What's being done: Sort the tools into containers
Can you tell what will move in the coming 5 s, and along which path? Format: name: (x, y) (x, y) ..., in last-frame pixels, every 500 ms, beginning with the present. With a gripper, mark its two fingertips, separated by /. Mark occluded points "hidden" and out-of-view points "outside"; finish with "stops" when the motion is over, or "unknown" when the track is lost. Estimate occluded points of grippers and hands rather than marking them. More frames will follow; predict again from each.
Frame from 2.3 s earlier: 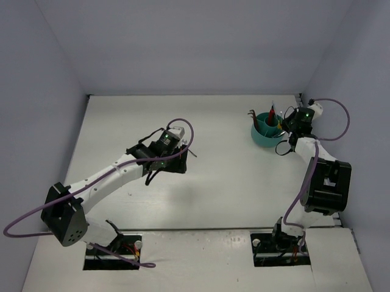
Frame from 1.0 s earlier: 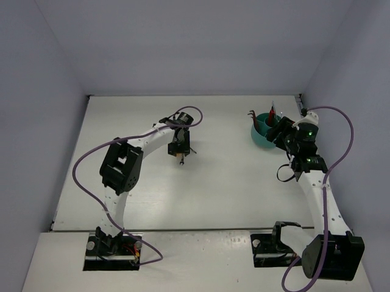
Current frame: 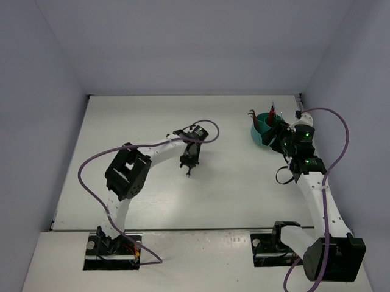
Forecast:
silver wrench: (191, 165) (197, 177) (198, 181) (199, 179) (202, 171) (209, 169) (222, 161) (253, 139) (278, 123) (286, 124) (283, 131)
robot's left gripper: (191, 168)/(193, 169) (194, 181)/(199, 183) (197, 182)/(200, 183) (196, 179)/(197, 180) (199, 171)/(201, 172) (208, 168)/(210, 169) (211, 168)/(213, 169) (206, 163)/(215, 166) (178, 161)/(189, 163) (171, 165)/(182, 166) (170, 165)/(181, 167)
robot's right gripper: (262, 135)/(275, 140) (260, 140)/(272, 145) (259, 140)/(271, 145) (235, 151)/(247, 155) (223, 157)/(234, 160) (213, 155)/(223, 157) (214, 152)/(217, 153) (223, 144)/(224, 144) (299, 101)/(301, 102) (297, 110)/(299, 112) (291, 119)/(292, 120)

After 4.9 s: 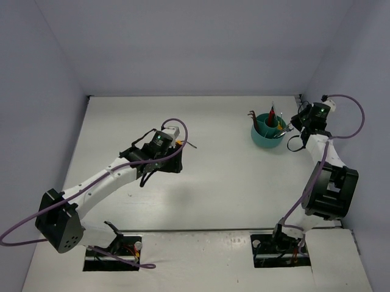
silver wrench: (283, 131) (281, 132) (282, 126) (281, 120) (281, 120) (282, 120) hidden hidden hidden (282, 120) (282, 120)
orange tape measure: (175, 145) (175, 145) (175, 145) (175, 145) (175, 146) (175, 147) (175, 147) (174, 146) (176, 147) (181, 144) (184, 144)
robot's left gripper: (170, 165)/(181, 167) (170, 166)/(180, 167) (170, 166)/(180, 168) (170, 168)/(181, 170) (171, 155)/(182, 156) (166, 148)/(181, 148) (166, 149)/(183, 149) (168, 149)/(179, 149) (170, 151)/(181, 151) (174, 148)/(186, 148) (178, 148)/(188, 149)
robot's right gripper: (293, 117)/(294, 118) (288, 119)/(289, 120) (285, 110)/(286, 111) (277, 106)/(280, 107) (282, 99)/(292, 101) (283, 103)/(295, 106) (266, 116)/(279, 118) (256, 123)/(269, 124) (234, 132)/(246, 131) (206, 137)/(213, 135) (191, 140)/(199, 137)

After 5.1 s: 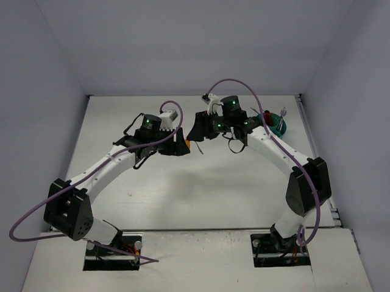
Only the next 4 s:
orange tape measure: (185, 144) (186, 142) (195, 137) (229, 120) (254, 116) (257, 122) stops
robot's left gripper: (178, 149)/(188, 150) (178, 146)/(189, 147) (177, 146)/(190, 147) (160, 148)/(177, 149) (147, 164)/(165, 165) (146, 164)/(165, 165) (146, 165)/(165, 166) (145, 163)/(163, 163) (113, 133)/(138, 132)
robot's right gripper: (187, 138)/(196, 135) (182, 140)/(190, 138) (184, 138)/(187, 137) (242, 108)/(247, 109) (252, 110)/(257, 110) (257, 114)/(262, 113) (256, 117)/(264, 116) (256, 104)/(272, 103) (289, 107)/(322, 111)

